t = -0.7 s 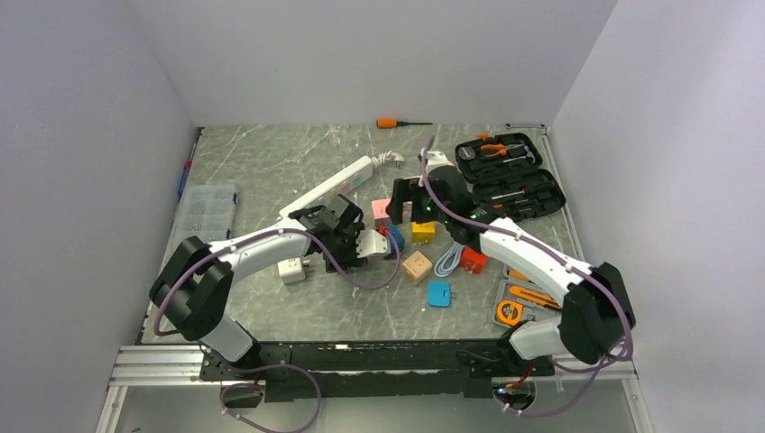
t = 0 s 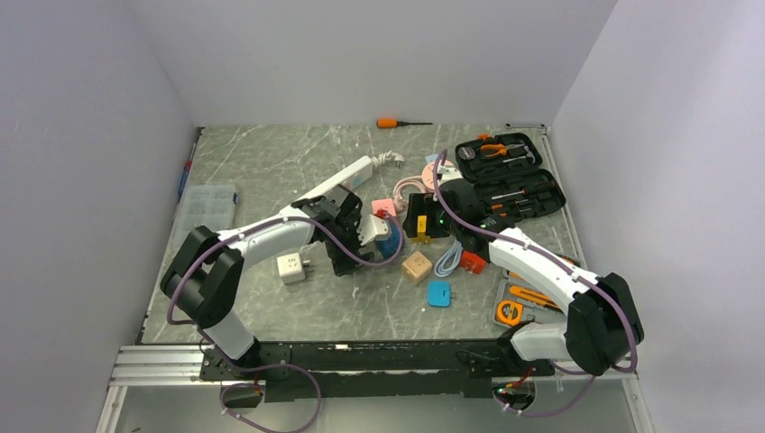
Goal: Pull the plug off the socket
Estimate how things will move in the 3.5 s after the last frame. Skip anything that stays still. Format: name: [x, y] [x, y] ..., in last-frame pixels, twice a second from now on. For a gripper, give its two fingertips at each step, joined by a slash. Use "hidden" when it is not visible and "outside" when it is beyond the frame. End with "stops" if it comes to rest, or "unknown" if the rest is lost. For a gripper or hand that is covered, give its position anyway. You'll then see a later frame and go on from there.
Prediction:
robot's left gripper: [343, 242]/[352, 272] [293, 189]/[314, 212] [214, 204]/[245, 208] [213, 214]/[246, 216] [220, 204]/[254, 208] [233, 216]/[265, 223] [232, 212]/[266, 219] [240, 215]/[273, 222]
robot's right gripper: [405, 225]/[437, 222] [414, 220]/[447, 218] [485, 196]/[516, 211] [505, 212]/[534, 229] [509, 207]/[539, 222] [494, 218]/[527, 226] [497, 207]/[530, 217] [497, 208]/[530, 218]

